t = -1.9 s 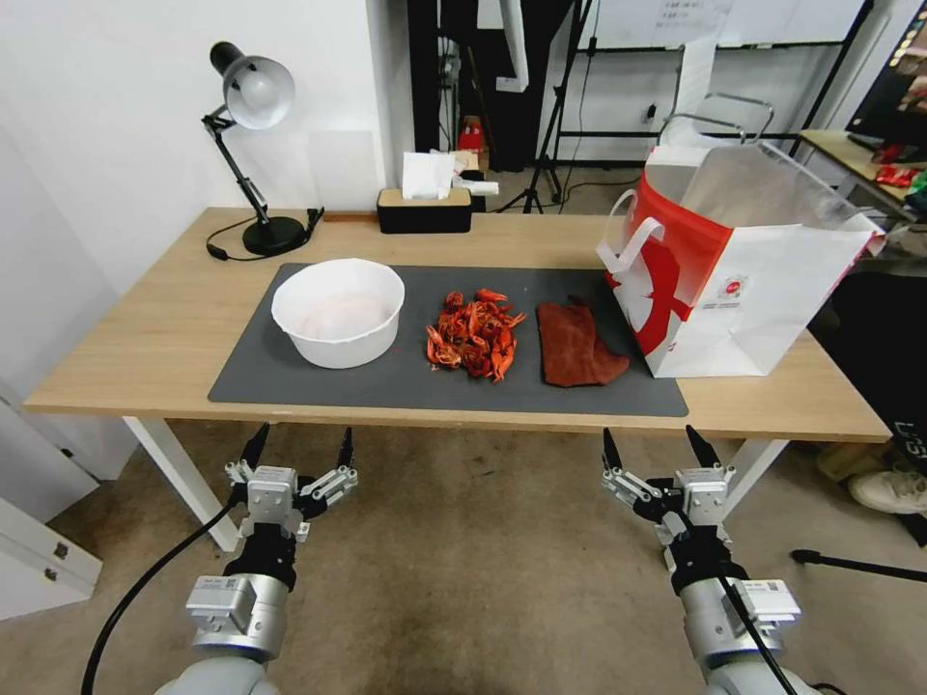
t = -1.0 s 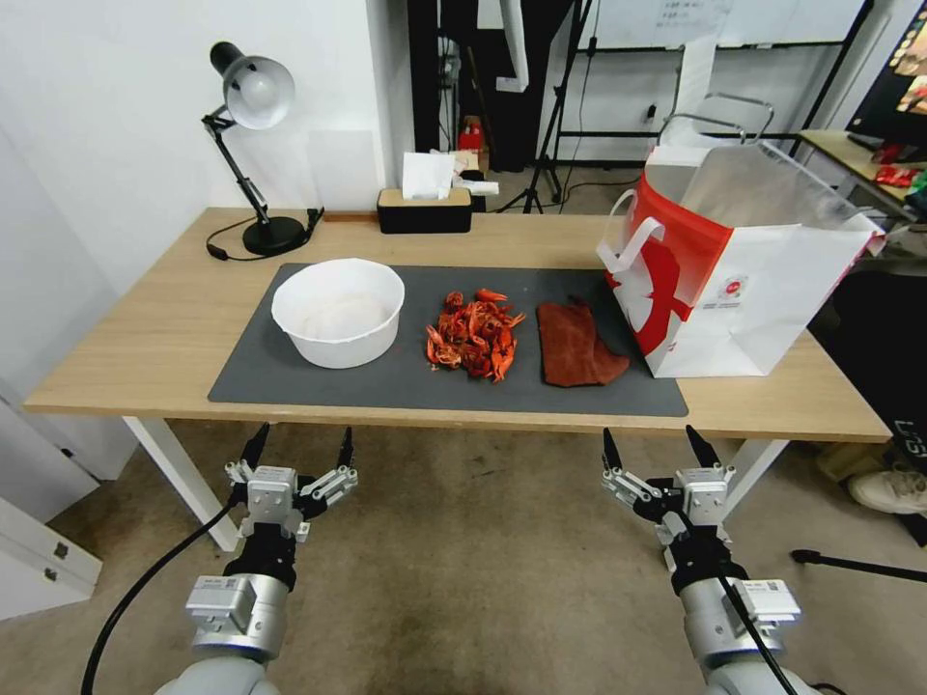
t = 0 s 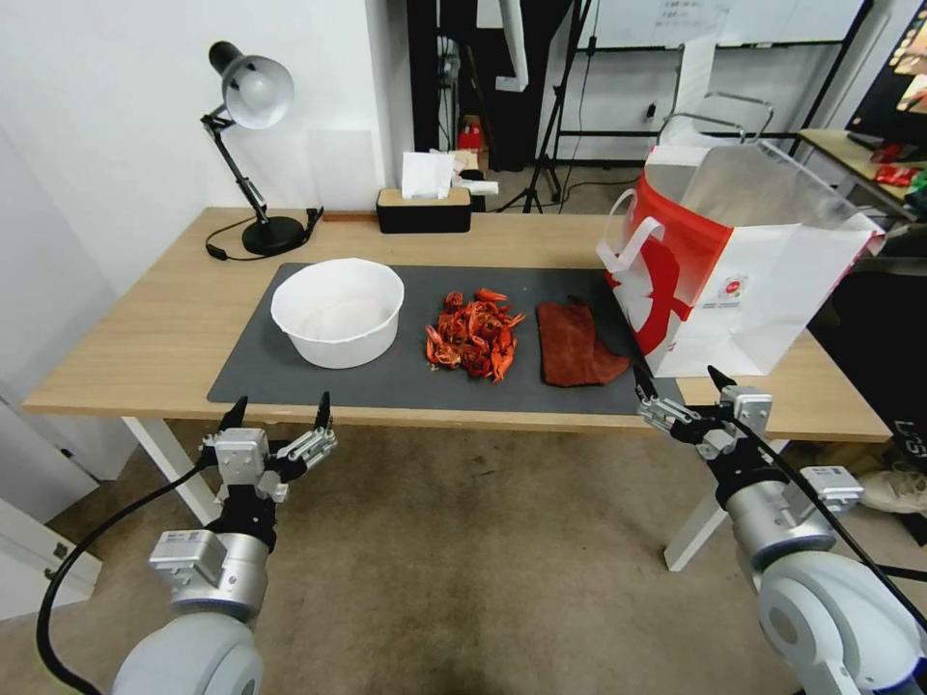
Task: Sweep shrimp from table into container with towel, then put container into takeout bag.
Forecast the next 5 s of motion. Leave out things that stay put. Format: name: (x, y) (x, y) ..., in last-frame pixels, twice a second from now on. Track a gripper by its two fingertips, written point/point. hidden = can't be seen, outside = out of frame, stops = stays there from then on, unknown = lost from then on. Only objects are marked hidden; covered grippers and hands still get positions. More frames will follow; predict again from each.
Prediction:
white plastic container: (338, 313) (338, 313) (338, 313) (338, 313) (338, 313) (338, 313) (339, 311) (351, 329) (367, 360) (390, 418) (422, 543)
robot's left gripper: (246, 400)/(324, 397) (241, 369)/(318, 372) (328, 271)/(368, 326) (334, 287)/(323, 351) (327, 318)/(302, 373) (336, 316)/(312, 366) (336, 335)/(322, 363) (323, 352)/(323, 353) (313, 354)/(313, 354) (350, 470)/(350, 470) (362, 594)/(362, 594)
robot's right gripper: (710, 369)/(638, 368) (708, 370)/(636, 369) (707, 371)/(634, 372) (713, 372)/(639, 373) (721, 375)/(646, 375) (722, 377)/(647, 377) (725, 378)/(649, 377) (724, 378)/(648, 378) (723, 378)/(648, 378) (721, 381)/(645, 383) (720, 386)/(644, 388)

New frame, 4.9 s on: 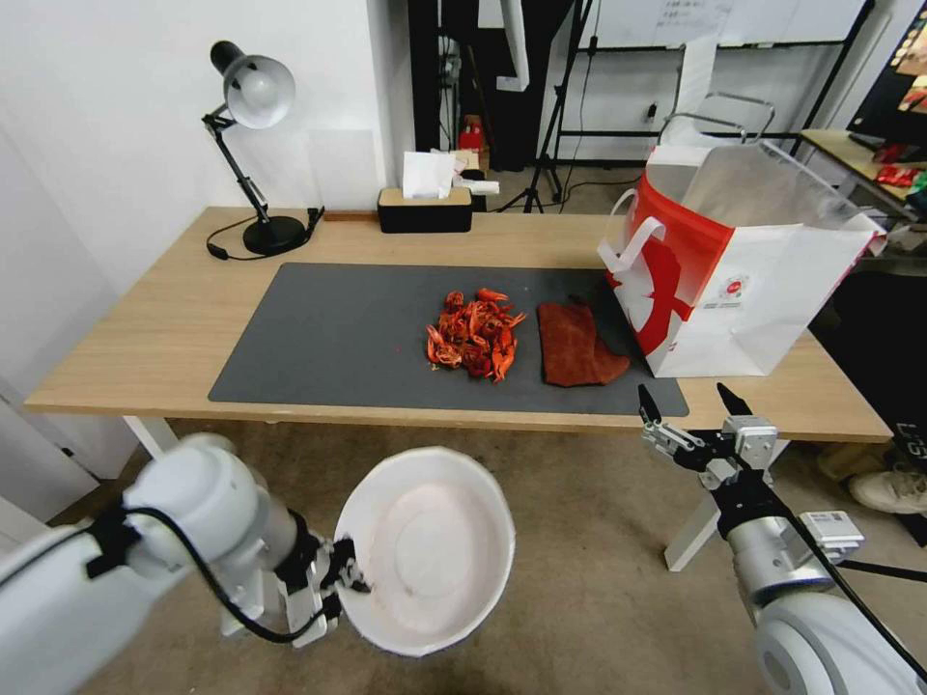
white plastic container: (424, 552) (413, 510) (406, 475) (415, 472) (414, 471) (412, 471) (406, 474) (408, 472) (417, 469) (426, 469) (436, 466)
brown towel: (578, 345) (578, 345) (578, 345) (578, 345) (578, 345) (578, 345) (575, 342) (565, 328) (543, 283) (519, 256) (514, 259)
robot's left gripper: (365, 582)/(365, 582) (351, 547)/(350, 547) (361, 518)/(360, 518) (371, 508)/(371, 508) (367, 508)/(367, 509) (365, 511)/(364, 511) (362, 511)/(362, 512) (363, 512)/(363, 512) (373, 510)/(372, 511) (382, 506)/(382, 506) (393, 506)/(392, 507)
robot's right gripper: (720, 386)/(644, 388) (718, 386)/(641, 387) (695, 368)/(625, 366) (652, 326)/(588, 328) (612, 319)/(554, 323) (607, 332)/(550, 335) (594, 339)/(557, 339) (576, 339)/(569, 339) (547, 277)/(542, 278) (521, 251)/(517, 254) (515, 263)/(511, 266)

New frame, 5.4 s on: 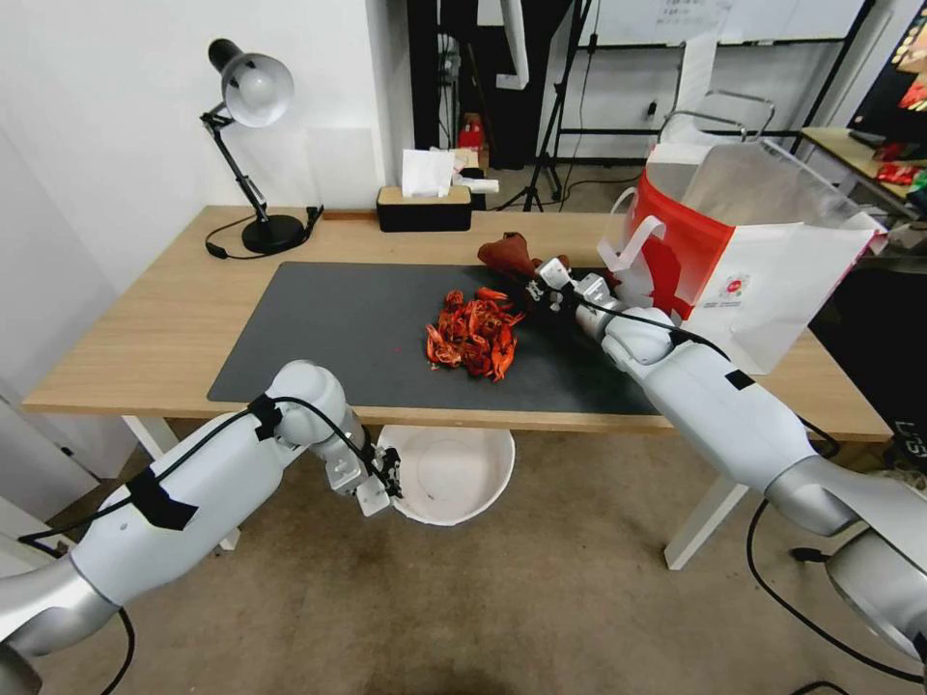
white plastic container: (445, 462) (449, 476) (444, 470) (466, 462) (480, 458) (475, 456) (477, 459) (477, 462) stops
brown towel: (520, 265) (513, 278) (508, 289) (504, 294) (503, 302) (507, 311) (510, 320) (510, 329) (508, 342) (510, 362) (512, 381)
pile of red shrimp: (474, 335) (474, 335) (472, 336) (470, 338) (468, 342) (470, 348) (469, 356) (468, 365) (467, 377) (463, 397) (459, 415)
robot's left gripper: (398, 495)/(398, 495) (395, 504)/(395, 504) (389, 497)/(389, 498) (412, 498)/(412, 498) (429, 486)/(429, 486) (420, 484)/(419, 484) (425, 489)/(425, 490) (425, 492)/(425, 493) (423, 494)/(422, 494) stops
robot's right gripper: (524, 268)/(520, 272) (520, 283)/(517, 286) (512, 297)/(509, 301) (507, 304)/(504, 308) (507, 311)/(504, 314) (514, 318)/(511, 323) (514, 333)/(511, 337) (514, 342)/(511, 346) (514, 353)/(511, 358) (516, 377)/(514, 382) (517, 390)/(514, 395)

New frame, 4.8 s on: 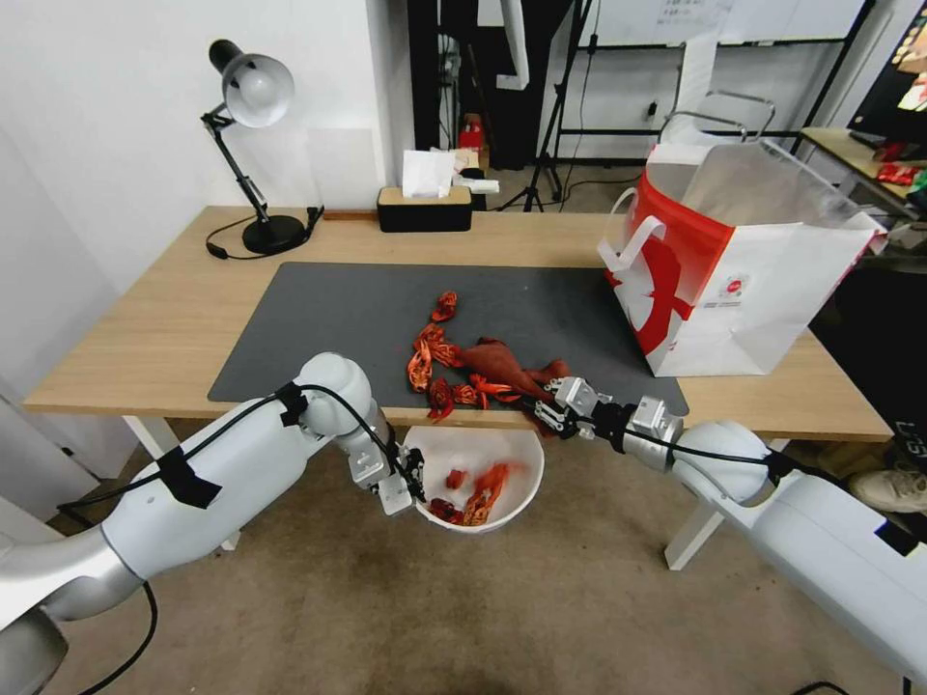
white plastic container: (472, 468) (472, 466) (472, 465) (472, 466) (471, 465) (469, 465) (458, 463) (435, 462) (424, 460) (413, 458) (408, 456)
brown towel: (511, 376) (514, 391) (511, 408) (509, 423) (504, 447) (507, 439) (521, 335) (492, 277) (479, 280) (467, 283) (454, 292)
pile of red shrimp: (459, 413) (459, 420) (458, 428) (456, 437) (455, 439) (454, 439) (447, 437) (436, 436) (429, 434) (423, 432) (419, 432)
robot's left gripper: (420, 499)/(420, 499) (420, 497)/(420, 497) (421, 495)/(421, 495) (419, 496)/(419, 496) (421, 496)/(421, 496) (419, 496)/(418, 496) (407, 494)/(407, 494) (379, 494)/(378, 494) (362, 486)/(362, 486) (359, 484)/(359, 484) (359, 495)/(359, 496)
robot's right gripper: (517, 385)/(514, 390) (516, 399)/(513, 404) (515, 416)/(513, 421) (515, 433)/(513, 439) (512, 455)/(509, 461) (515, 453)/(513, 459) (528, 341)/(524, 346) (487, 276)/(483, 279) (484, 266)/(481, 270) (477, 284)/(474, 287) (462, 296)/(460, 300)

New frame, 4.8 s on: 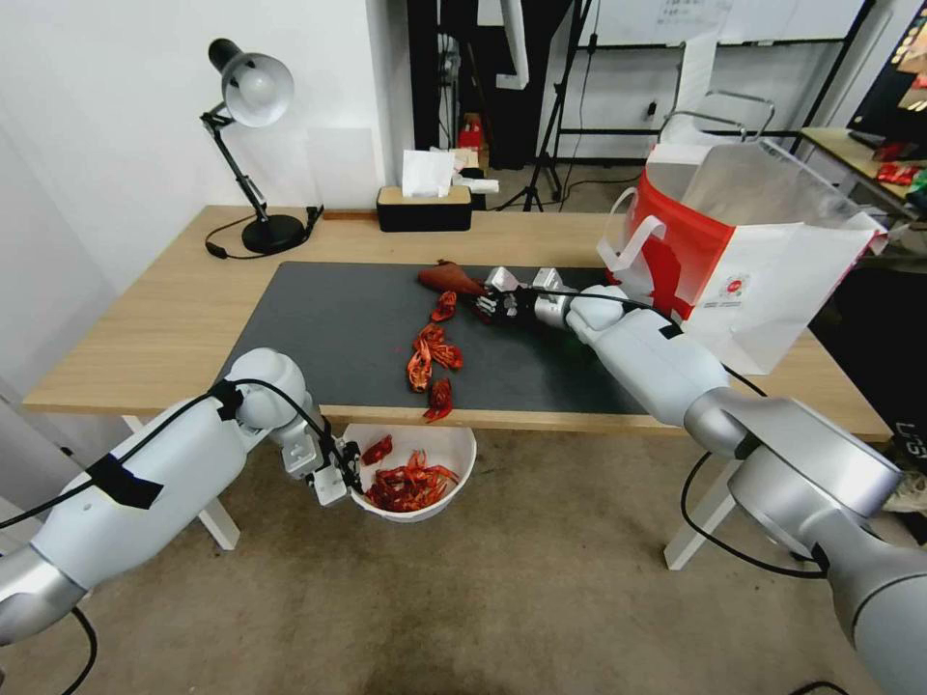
brown towel: (461, 285) (447, 300) (435, 313) (429, 324) (422, 334) (417, 345) (413, 355) (409, 366) (412, 380) (417, 394) (415, 412)
pile of red shrimp: (420, 431) (418, 432) (417, 433) (414, 435) (411, 437) (409, 441) (406, 447) (402, 452) (399, 463) (402, 474) (404, 478)
robot's right gripper: (467, 291)/(464, 294) (455, 303)/(453, 307) (444, 319)/(443, 323) (445, 328)/(444, 332) (436, 341)/(435, 346) (426, 355)/(426, 360) (420, 366)/(419, 371) (418, 374)/(417, 380) (423, 385)/(422, 390) (426, 401)/(425, 406) (431, 419)/(431, 425)

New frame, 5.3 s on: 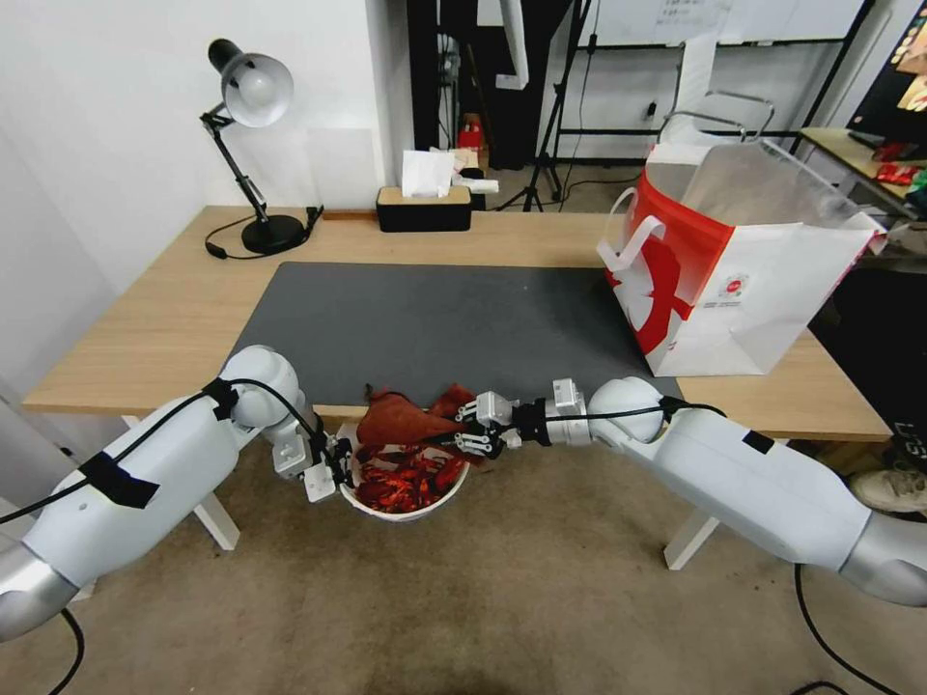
white plastic container: (403, 458) (402, 458) (401, 458) (399, 457) (393, 457) (387, 456) (383, 457) (385, 463) (391, 470) stops
brown towel: (413, 424) (413, 389) (413, 353) (411, 331) (399, 364) (388, 397) (403, 369) (485, 310) (562, 336) (569, 346) (569, 346)
pile of red shrimp: (404, 478) (403, 477) (402, 476) (400, 475) (394, 474) (389, 474) (385, 475) (387, 481) (391, 489) stops
robot's left gripper: (349, 484)/(349, 485) (350, 484)/(349, 484) (350, 486)/(350, 487) (346, 484)/(346, 484) (335, 477)/(335, 477) (332, 477)/(332, 477) (330, 480)/(330, 481) (333, 494)/(333, 494) (336, 497)/(336, 497) (336, 502)/(336, 502) (333, 514)/(333, 514)
robot's right gripper: (428, 430)/(428, 436) (414, 427)/(414, 433) (429, 291)/(426, 295) (414, 333)/(412, 337) (398, 370)/(397, 375) (393, 414)/(393, 420) (393, 375)/(392, 380) (524, 305)/(519, 307) (571, 327)/(547, 331) (596, 318)/(541, 324) (643, 302)/(573, 314)

